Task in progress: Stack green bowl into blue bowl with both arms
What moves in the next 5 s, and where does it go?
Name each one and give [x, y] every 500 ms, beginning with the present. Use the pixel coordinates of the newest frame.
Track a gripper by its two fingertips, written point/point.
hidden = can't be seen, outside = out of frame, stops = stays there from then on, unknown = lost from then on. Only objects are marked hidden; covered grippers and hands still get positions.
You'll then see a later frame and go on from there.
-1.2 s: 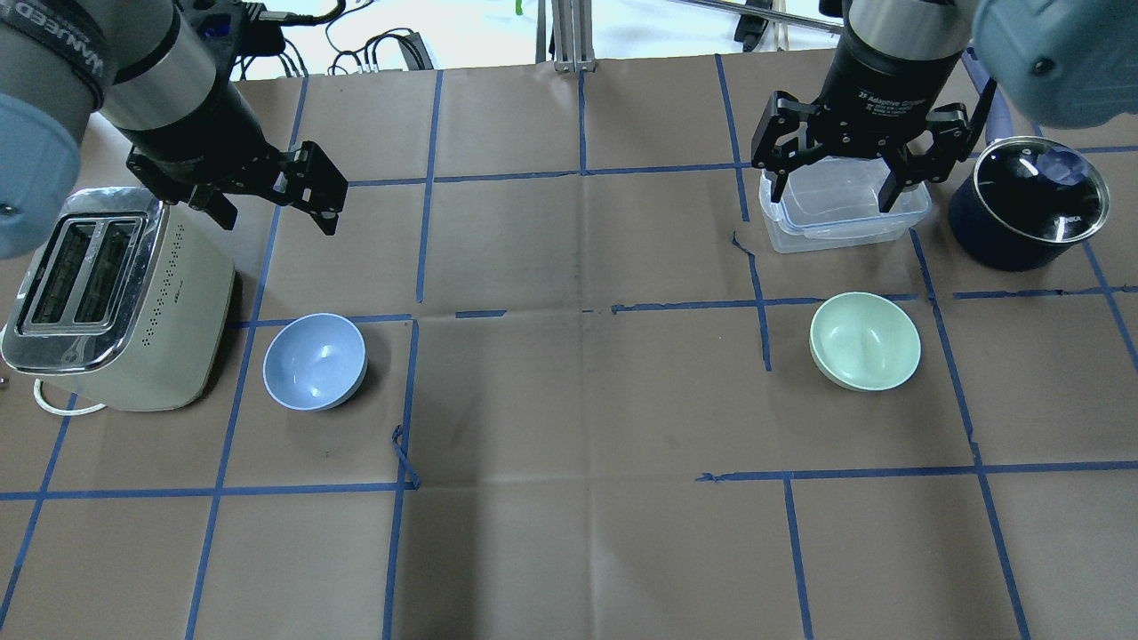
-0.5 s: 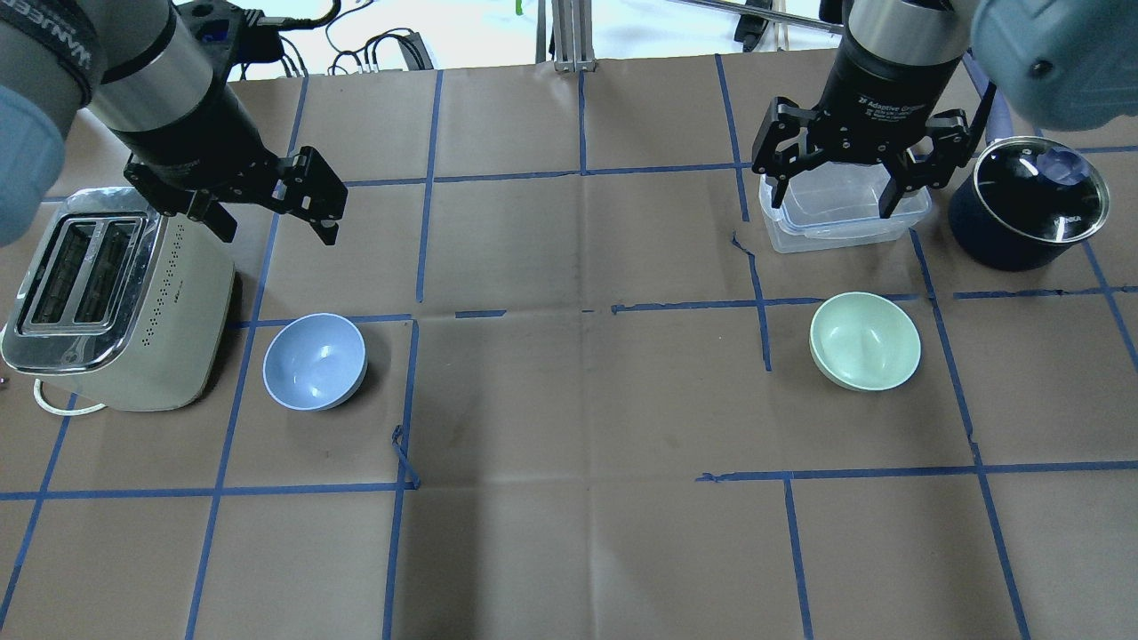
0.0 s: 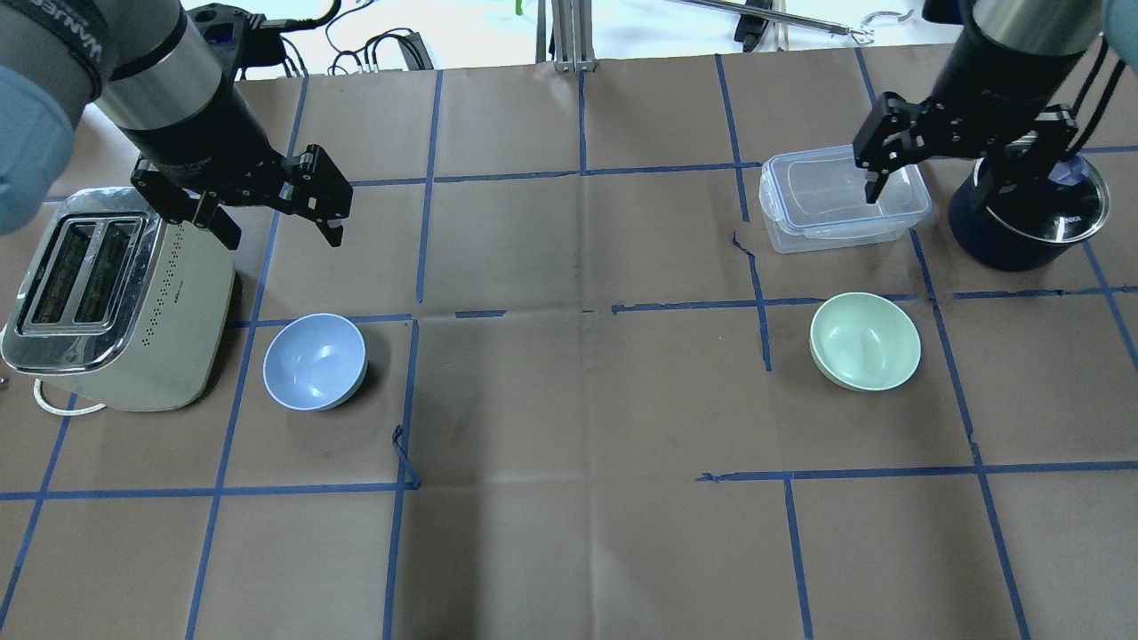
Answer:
blue bowl: [315, 361] [315, 361] [315, 361] [315, 361] [314, 361] [317, 357] [356, 317] [381, 292] hidden [573, 304] [574, 306]
green bowl: [864, 341] [864, 341] [864, 341] [864, 341] [864, 341] [864, 341] [860, 335] [867, 304] [895, 230] [883, 216] [877, 217]
robot's left gripper: [240, 241]/[334, 238] [245, 244]/[337, 242] [271, 291]/[350, 288] [304, 342]/[371, 340] [328, 363]/[385, 361] [356, 367]/[369, 366] [393, 322]/[397, 322] [517, 278]/[520, 279] [605, 297]/[608, 297] [598, 317]/[618, 322] [545, 258]/[614, 269]
robot's right gripper: [872, 197]/[969, 207] [979, 224]/[1071, 231] [937, 264]/[1019, 273] [885, 306]/[957, 309] [871, 340]/[938, 334] [873, 347]/[926, 342] [896, 339]/[905, 339] [925, 291]/[928, 291] [952, 233]/[955, 234] [940, 216]/[943, 217] [936, 218]/[939, 219]

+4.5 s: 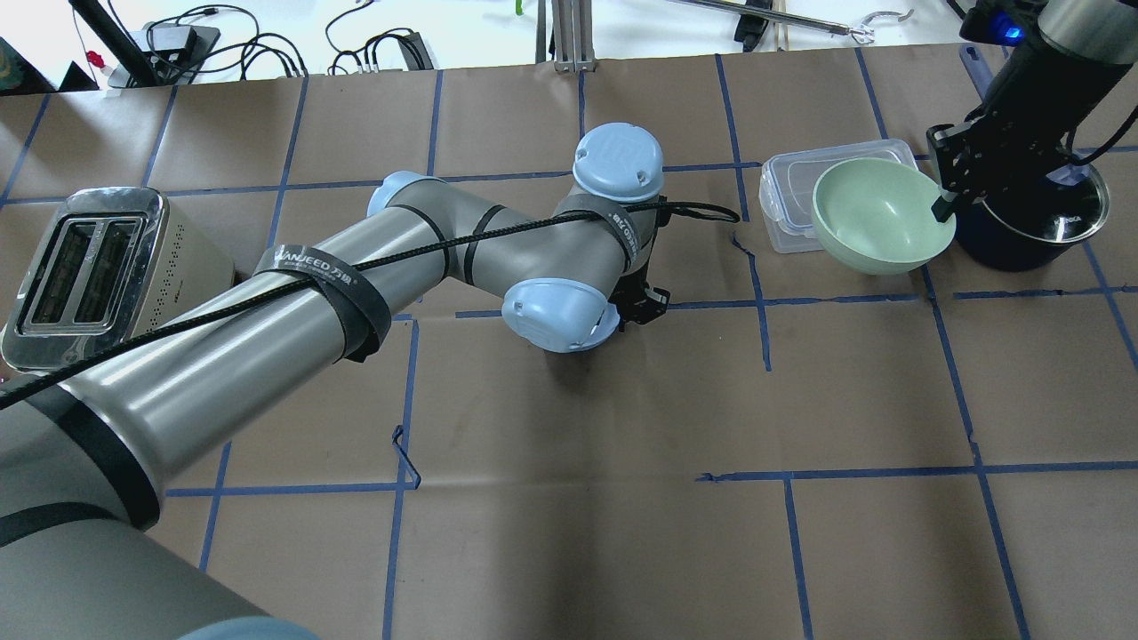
green bowl: [882, 215] [877, 217] [839, 212] [721, 221] [595, 231] [575, 276] [573, 289] [571, 296] stops
robot's left gripper: [597, 314]/[620, 320] [536, 254]/[607, 263] [370, 234]/[459, 234] [266, 237]/[361, 233] [265, 234]/[359, 230] [265, 233]/[358, 229] [264, 234]/[357, 230] [263, 234]/[357, 230] [263, 233]/[357, 229] [275, 233]/[367, 227] [276, 232]/[368, 226]
robot's right gripper: [940, 217]/[943, 217] [934, 218]/[938, 219] [852, 211]/[855, 212] [689, 216]/[692, 217] [626, 251]/[629, 252] [628, 292]/[630, 293] [621, 292]/[624, 293] [607, 291]/[632, 298] [606, 238]/[674, 258] [701, 212]/[793, 226] [759, 226]/[858, 238]

